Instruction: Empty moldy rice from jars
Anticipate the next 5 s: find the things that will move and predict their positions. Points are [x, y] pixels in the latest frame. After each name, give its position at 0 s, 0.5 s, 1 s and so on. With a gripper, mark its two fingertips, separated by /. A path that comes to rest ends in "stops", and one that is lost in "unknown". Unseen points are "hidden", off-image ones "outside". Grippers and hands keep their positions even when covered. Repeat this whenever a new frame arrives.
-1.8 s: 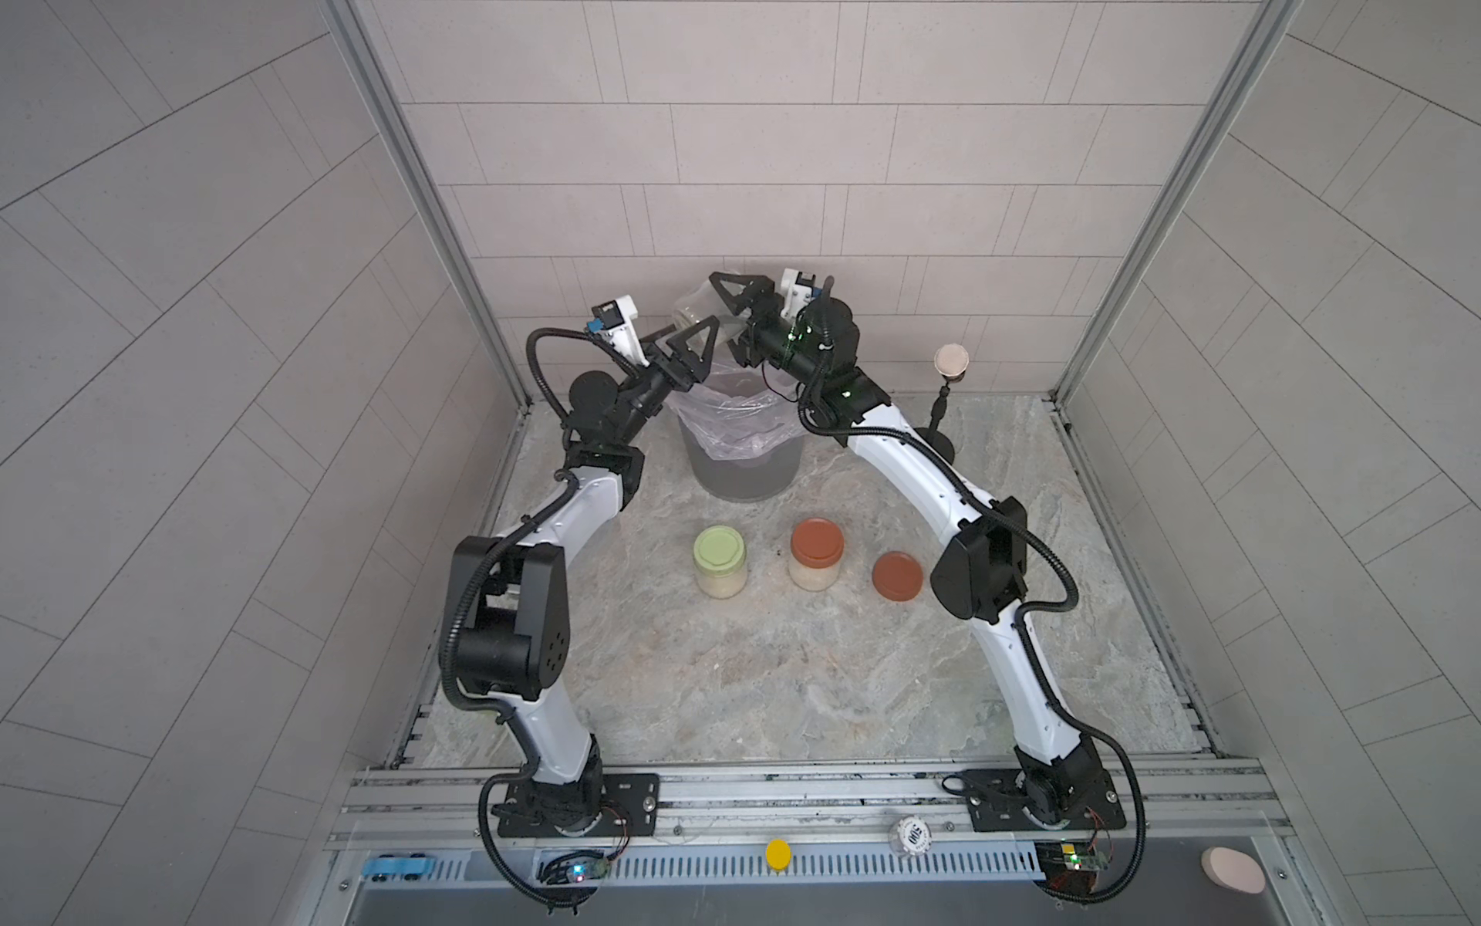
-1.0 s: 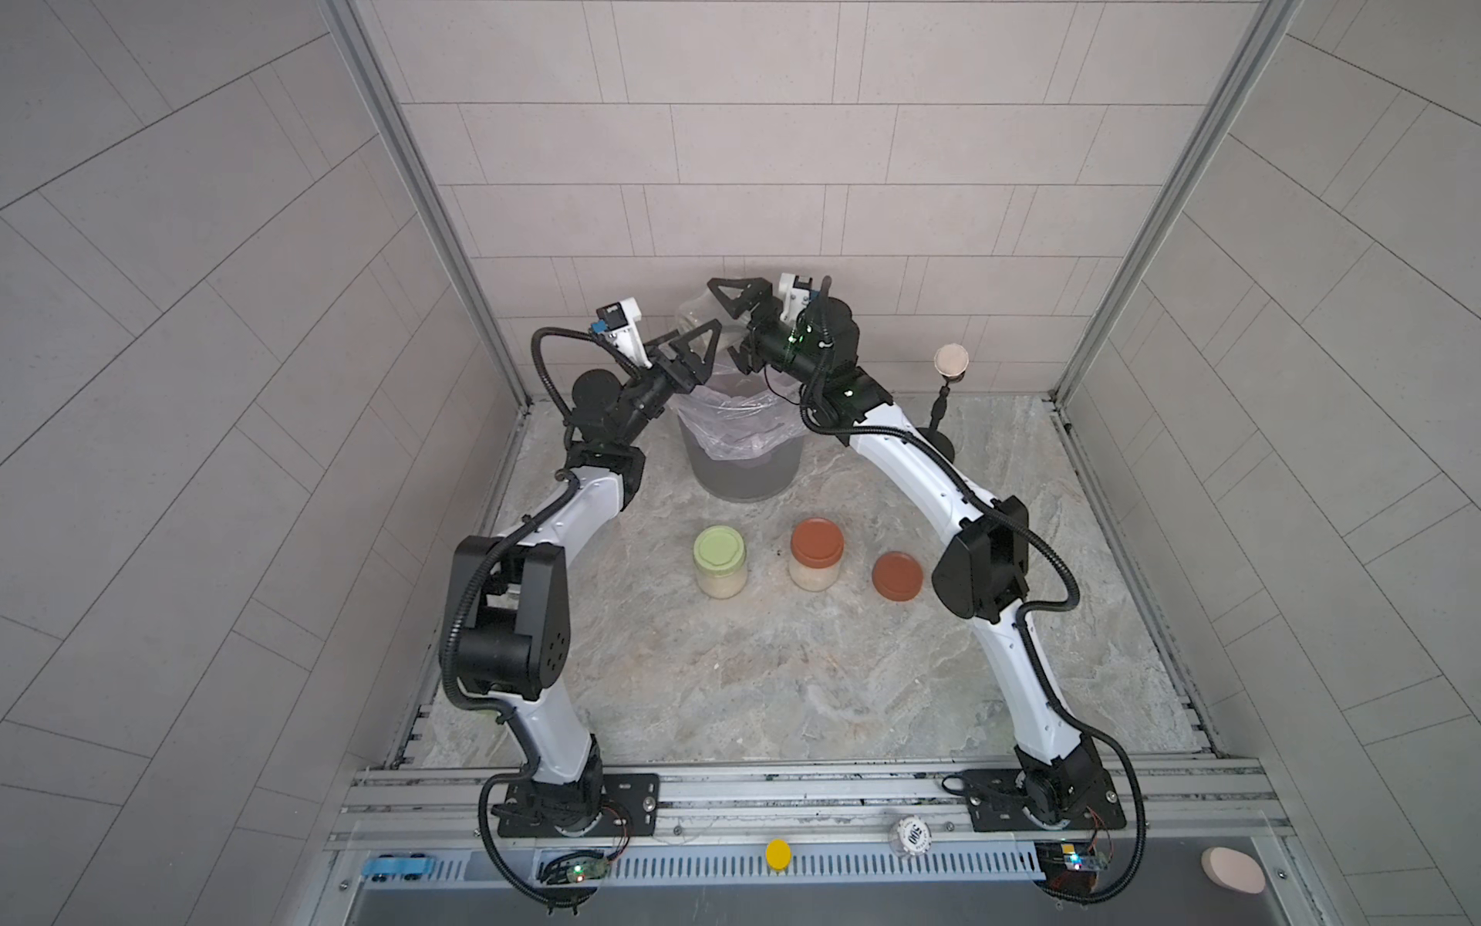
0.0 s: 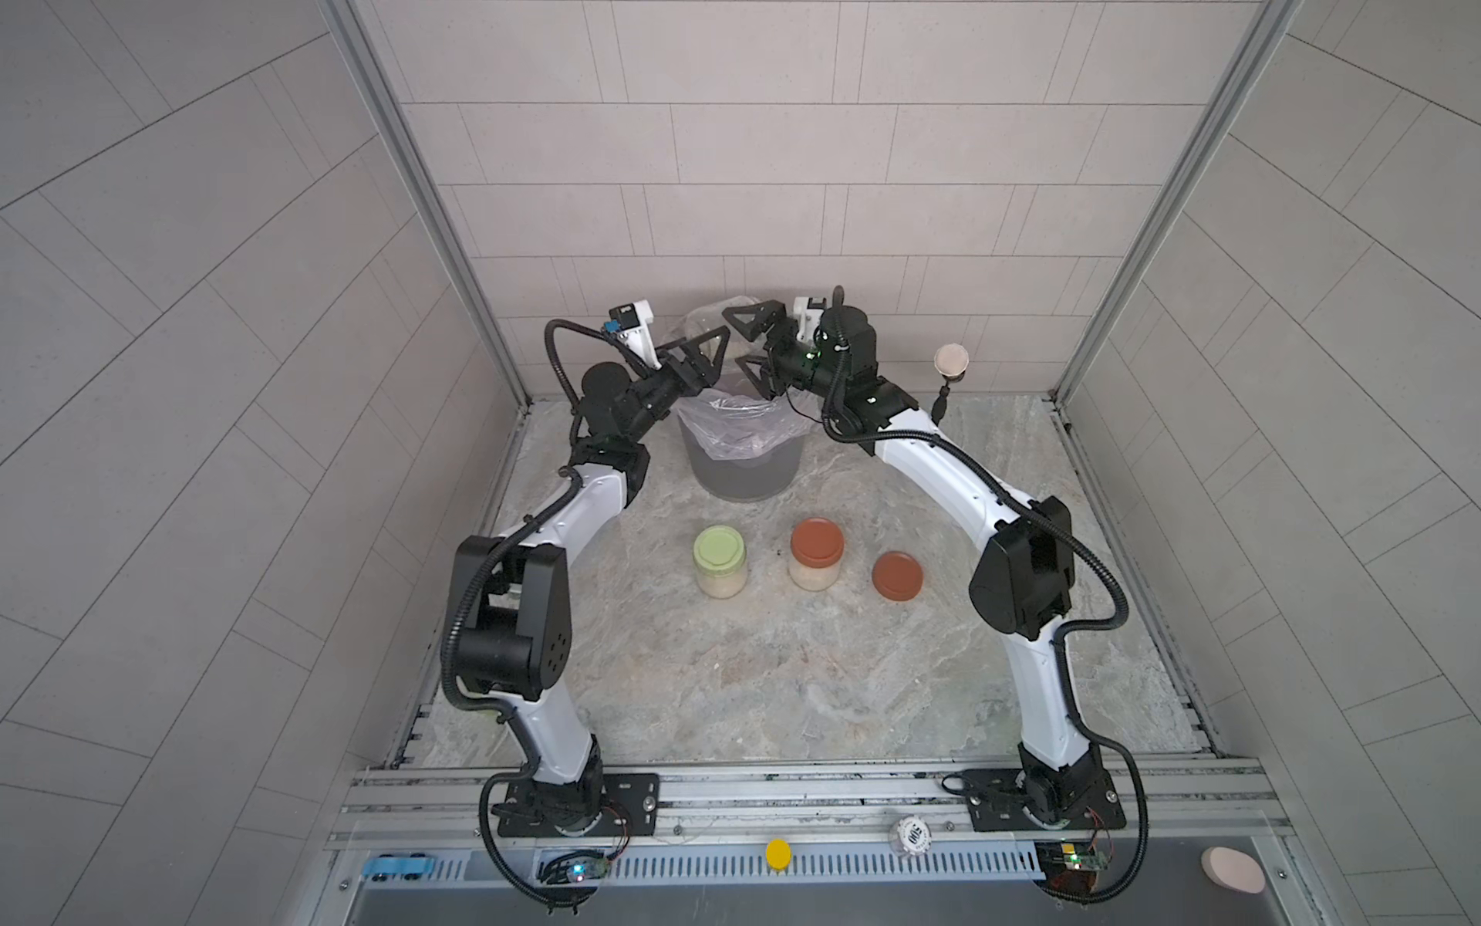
clear empty jar: [715, 333] [717, 335] [721, 333] [734, 334] [738, 344] stops
left gripper: [697, 338]/[729, 329] [697, 338]/[729, 329] [699, 333]/[730, 324] [715, 327]/[747, 322] [727, 329]/[755, 331] [733, 335]/[756, 340] [741, 341]/[760, 348] stops
right gripper: [722, 313]/[738, 361] [735, 315]/[756, 361] [757, 309]/[781, 354] [791, 309]/[813, 349] [823, 336]/[842, 370] [836, 357]/[855, 392] [837, 370]/[856, 405] [834, 378]/[855, 413] [829, 384]/[851, 417] [824, 389]/[848, 422] [821, 395]/[845, 427]

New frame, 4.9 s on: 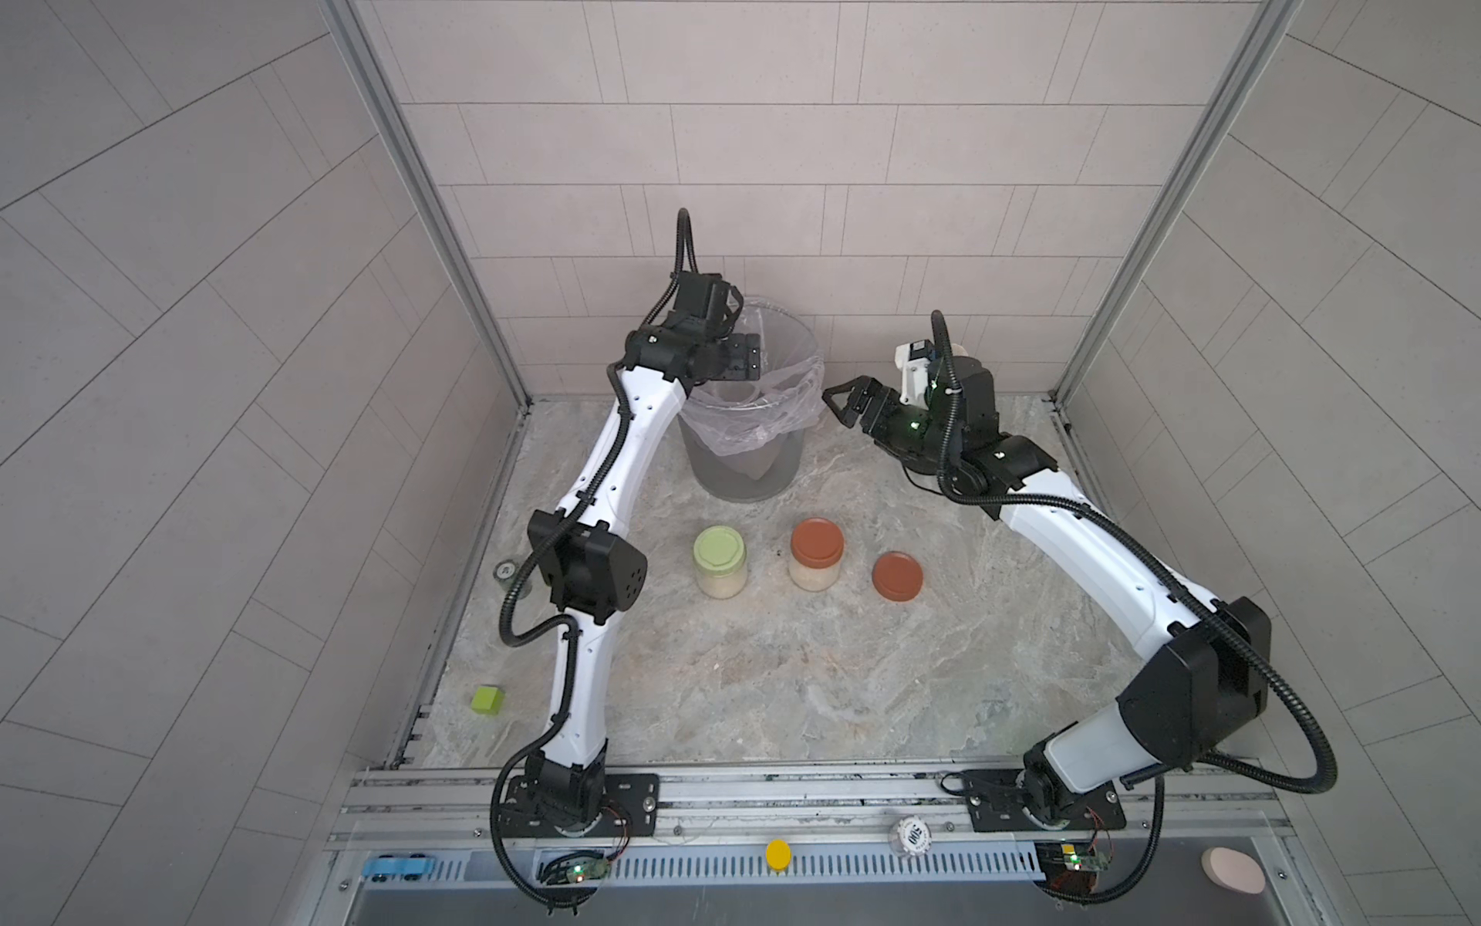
clear empty jar: [740, 354] [740, 351] [738, 351] [729, 326] [729, 333] [720, 333] [713, 341] [706, 350] [705, 357] stops
left gripper: [747, 336]/[761, 340] [746, 331]/[760, 338] [742, 334]/[757, 338] [731, 317]/[752, 313] [731, 326]/[752, 324] [722, 326]/[745, 319] [701, 339]/[731, 329] [680, 352]/[717, 338] [680, 362]/[717, 346] stops
right gripper: [822, 394]/[845, 426] [818, 400]/[843, 430] [813, 405]/[839, 435] [810, 403]/[835, 435] [808, 405]/[833, 438] [803, 407]/[831, 440] [789, 390]/[810, 427] [775, 373]/[789, 414] [753, 347]/[761, 402] [735, 325]/[737, 391] [732, 319]/[735, 391]

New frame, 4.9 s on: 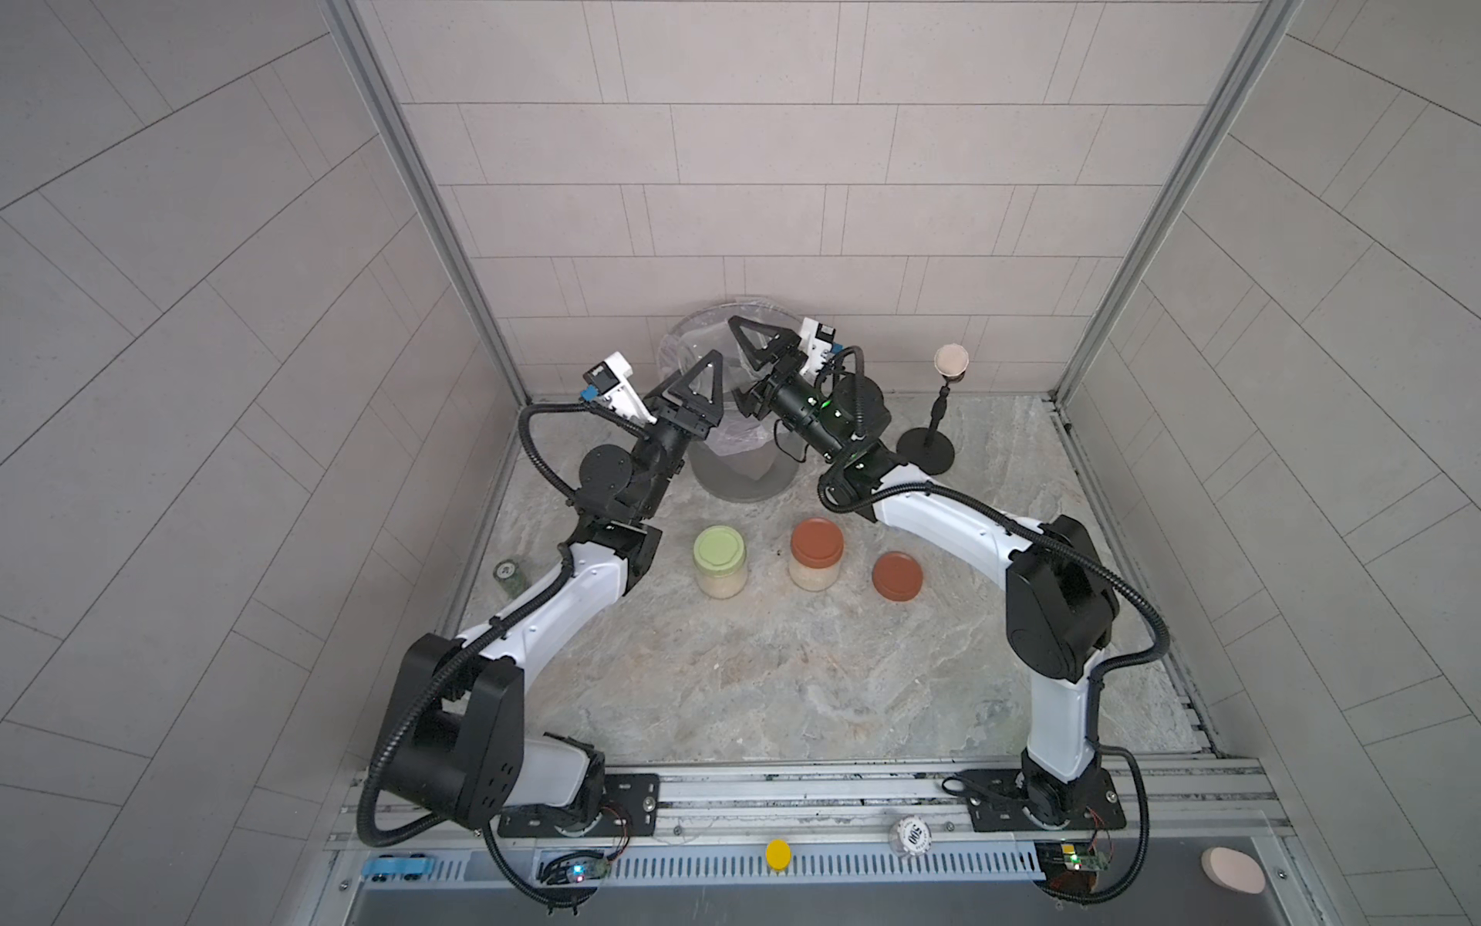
left gripper: [683, 370]/[720, 352] [690, 375]/[727, 357] [699, 363]/[736, 343] [715, 369]/[754, 350] [711, 367]/[749, 354] [699, 393]/[741, 385] [668, 467]/[715, 460] [640, 514]/[688, 505] stops
right gripper: [731, 319]/[734, 391] [734, 317]/[743, 391] [727, 296]/[752, 354] [734, 308]/[761, 358] [747, 335]/[771, 384] [793, 391]/[808, 439] [855, 462]/[858, 508] [866, 501]/[864, 543] [857, 501]/[854, 540] [850, 496]/[846, 532] [848, 491]/[845, 526]

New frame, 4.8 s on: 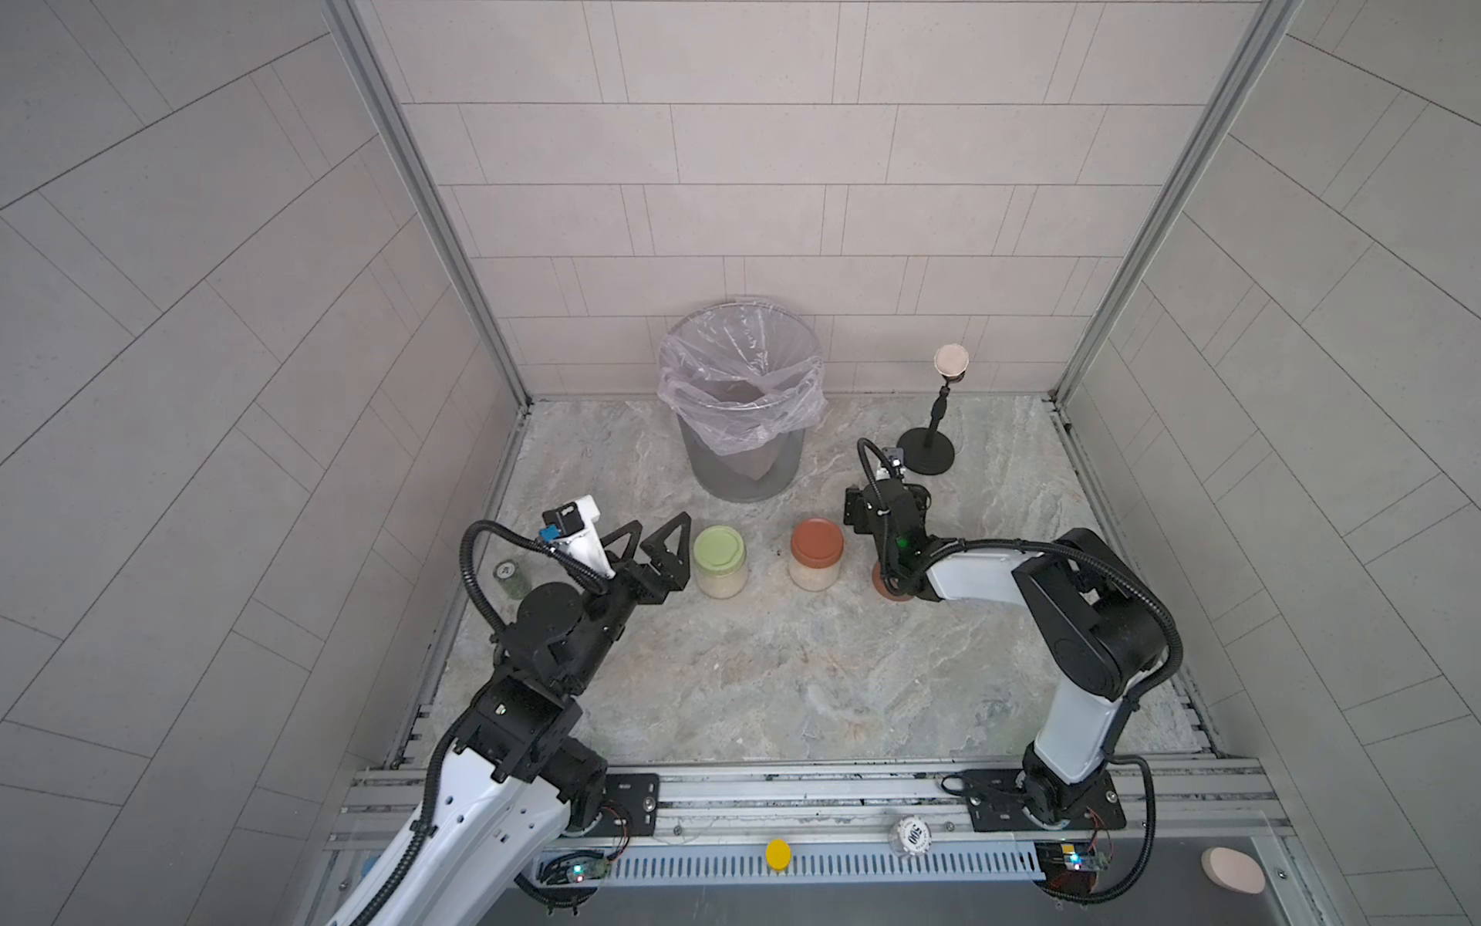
round red lid: [898, 574] [898, 576] [898, 576] [898, 583] [897, 601] [896, 618] stops
right gripper: [847, 488]/[845, 523] [849, 495]/[845, 530] [848, 495]/[845, 530] [855, 506]/[851, 541] [861, 525]/[858, 563] [861, 537]/[860, 581] [858, 533]/[854, 576] [853, 538]/[848, 579] [851, 539]/[847, 579] [859, 528]/[857, 571] [857, 527]/[868, 577]

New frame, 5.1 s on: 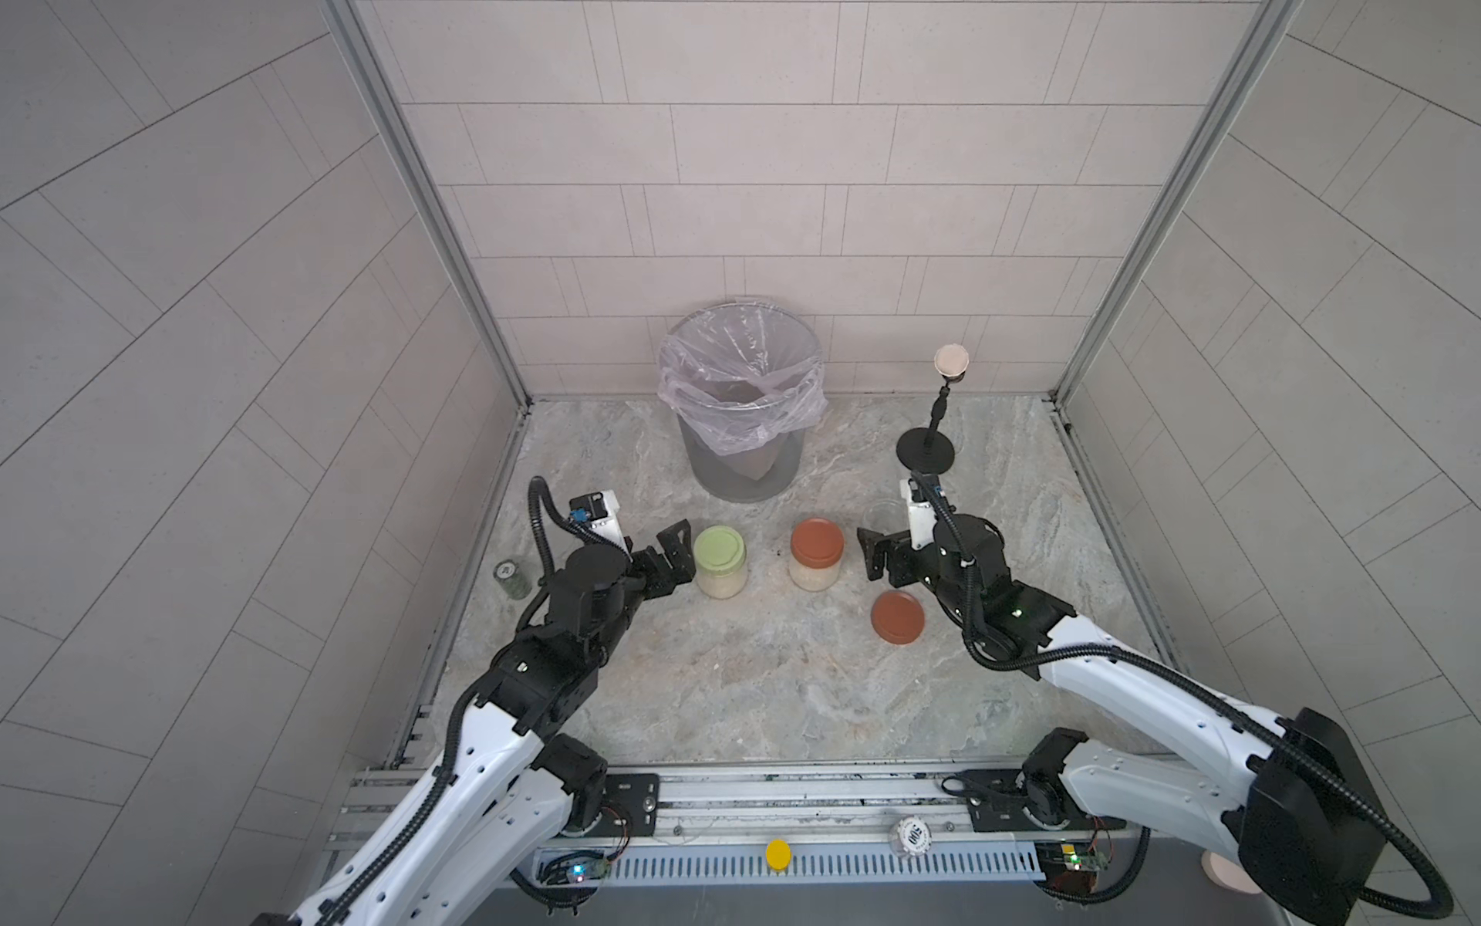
rice jar with red lid: [815, 553] [815, 553] [811, 550] [807, 547] [805, 546] [803, 544] [834, 507] [832, 521] [824, 542] stops
left gripper: [655, 535]/[687, 521] [664, 537]/[690, 526] [665, 542]/[690, 530] [666, 547]/[690, 535] [674, 550]/[699, 538] [688, 553]/[715, 539] [732, 557]/[768, 557] [772, 544]/[810, 567] [805, 532]/[845, 572] stops
right gripper: [856, 528]/[870, 579] [808, 588]/[835, 625] [796, 570]/[819, 607] [784, 552]/[802, 589] [778, 543]/[796, 580] [778, 542]/[796, 577] [806, 505]/[829, 537] [814, 508]/[838, 544] [817, 516]/[840, 556] stops

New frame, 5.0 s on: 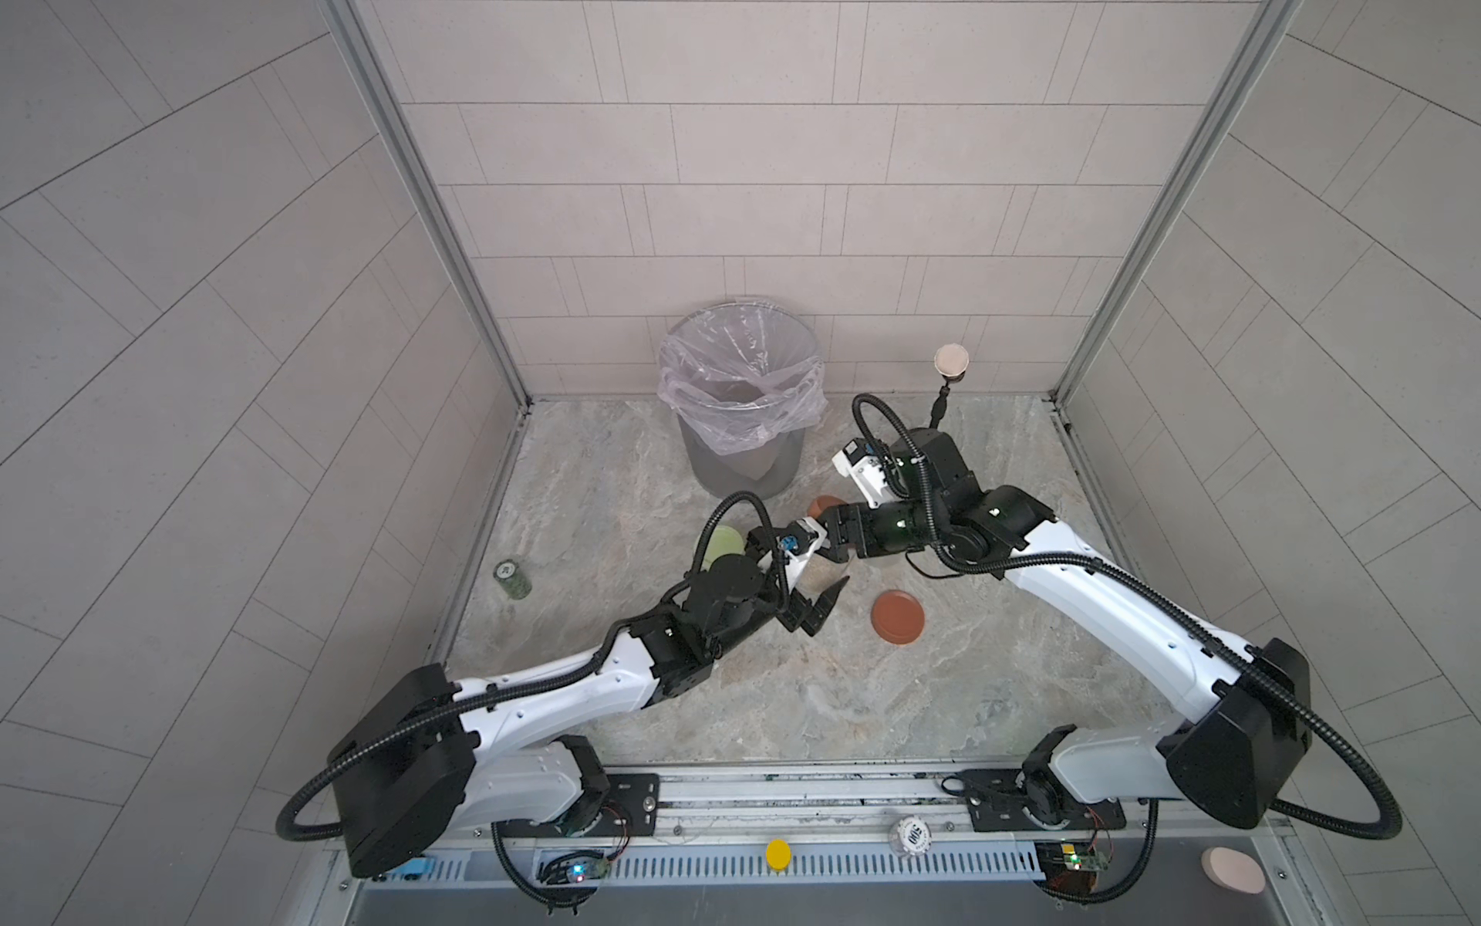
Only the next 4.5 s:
rice jar with red lid: [822, 544] [819, 542] [819, 542] [819, 542] [821, 540] [829, 538] [840, 539] [852, 542] stops
right gripper: [817, 516]/[840, 558] [812, 516]/[835, 558] [812, 516]/[835, 556] [812, 520]/[846, 556] [833, 517]/[873, 554] [857, 501]/[896, 538] [875, 502]/[911, 539] [900, 511]/[932, 548] [896, 531]/[927, 572] [875, 524]/[896, 567]

